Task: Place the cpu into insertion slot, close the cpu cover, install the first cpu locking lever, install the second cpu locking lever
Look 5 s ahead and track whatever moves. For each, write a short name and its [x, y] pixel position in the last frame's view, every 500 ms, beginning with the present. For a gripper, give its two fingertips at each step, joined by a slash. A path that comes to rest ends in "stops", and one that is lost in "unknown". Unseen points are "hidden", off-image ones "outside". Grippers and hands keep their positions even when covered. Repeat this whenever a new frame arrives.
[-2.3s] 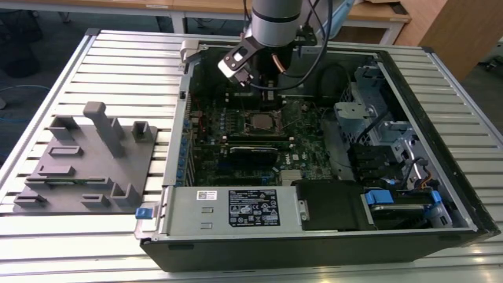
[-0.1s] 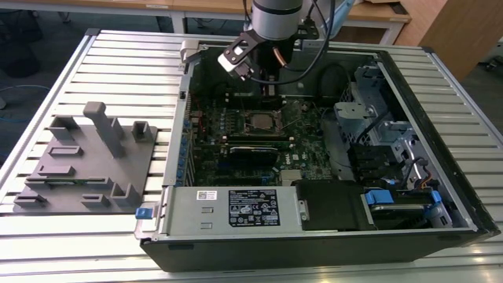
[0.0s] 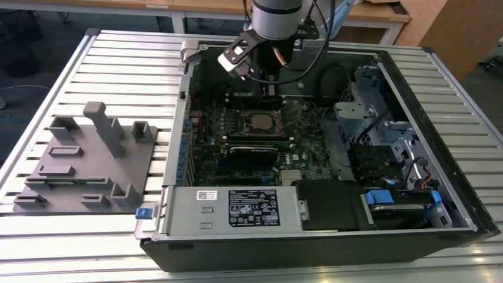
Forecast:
gripper: [266, 111]/[266, 111] [266, 110]/[266, 110] [266, 109]/[266, 109] [266, 109]/[266, 109] [268, 109]/[268, 109] [270, 109]/[270, 109] [272, 109]/[272, 109] [274, 109]/[274, 109] stops

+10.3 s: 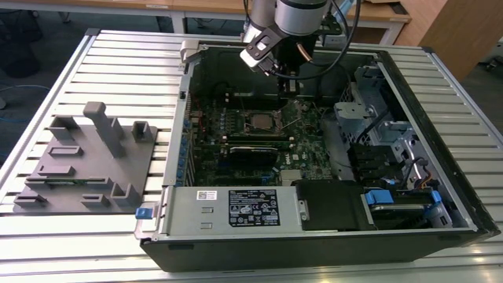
gripper: [282, 108]/[282, 108] [282, 108]/[282, 108] [283, 108]/[283, 108] [283, 108]/[283, 108] [284, 108]/[284, 108] [284, 108]/[284, 108] [285, 108]/[285, 108] [287, 108]/[287, 108] [290, 108]/[290, 108] [293, 108]/[293, 108] [296, 108]/[296, 108]

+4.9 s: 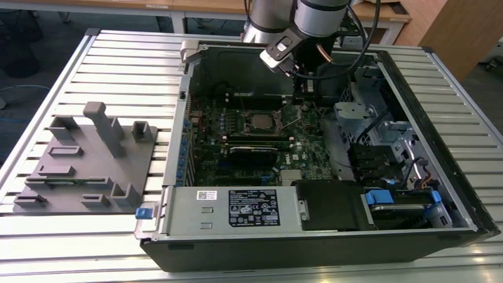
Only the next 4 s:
gripper: [296, 108]/[296, 108] [297, 108]/[297, 108] [300, 108]/[300, 108] [303, 108]/[303, 107] stops

